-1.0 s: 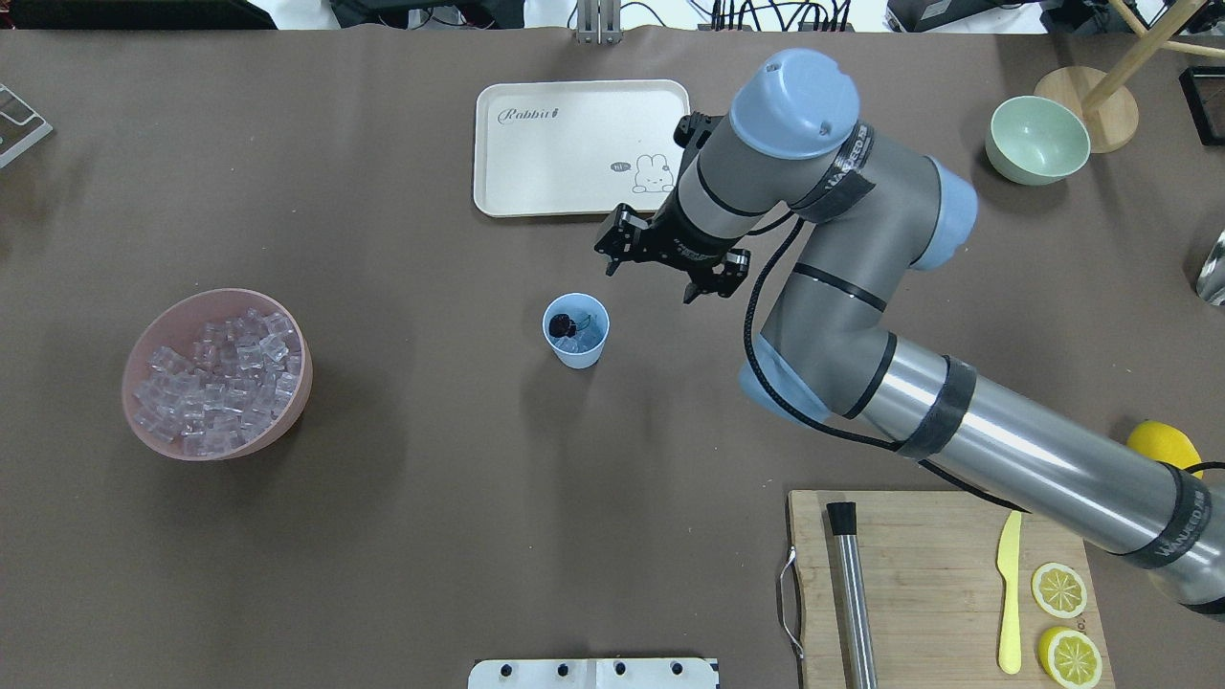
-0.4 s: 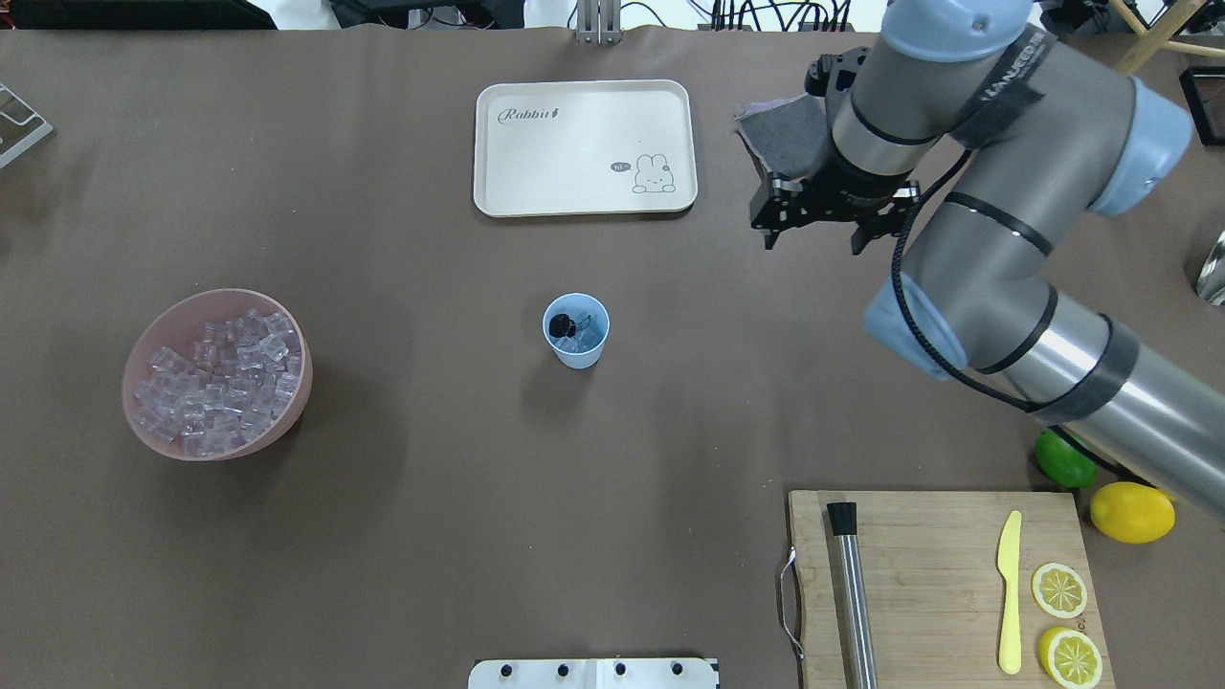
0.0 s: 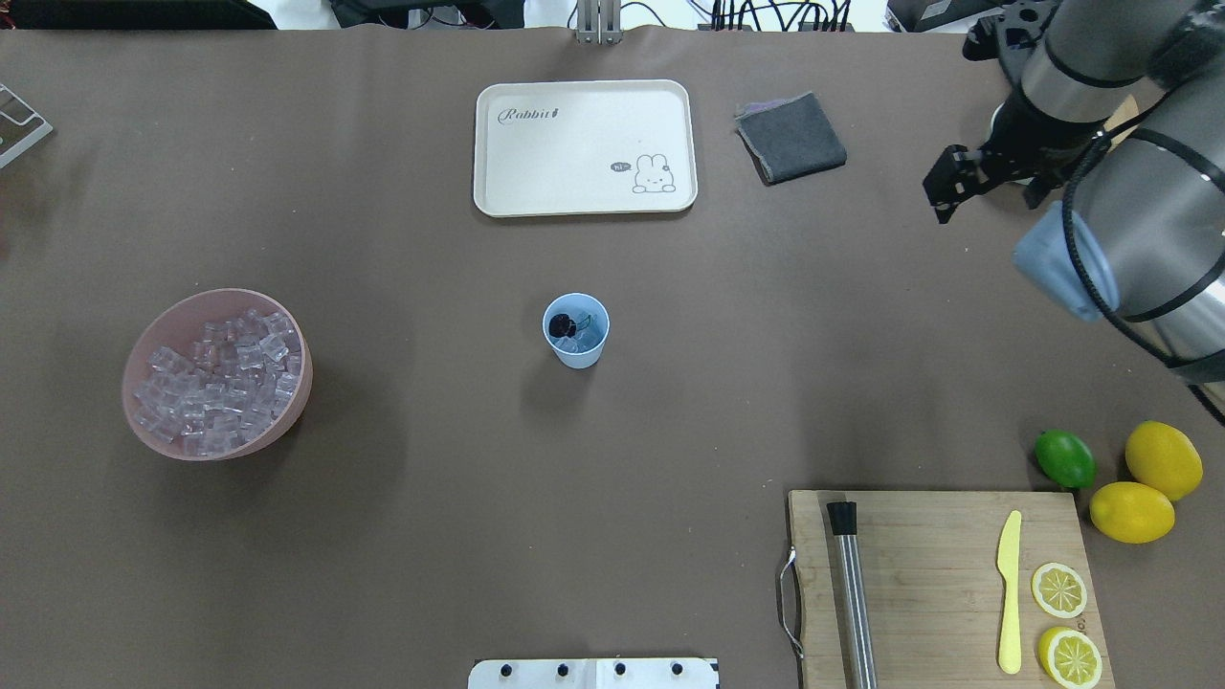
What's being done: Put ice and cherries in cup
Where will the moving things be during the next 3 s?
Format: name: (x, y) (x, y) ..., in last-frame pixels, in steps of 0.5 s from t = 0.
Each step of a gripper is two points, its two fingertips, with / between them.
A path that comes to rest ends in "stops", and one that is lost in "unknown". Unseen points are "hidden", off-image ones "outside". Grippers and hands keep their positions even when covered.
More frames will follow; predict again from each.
robot's right gripper: (941, 218)/(1023, 205) (1163, 208)/outside outside outside outside outside outside

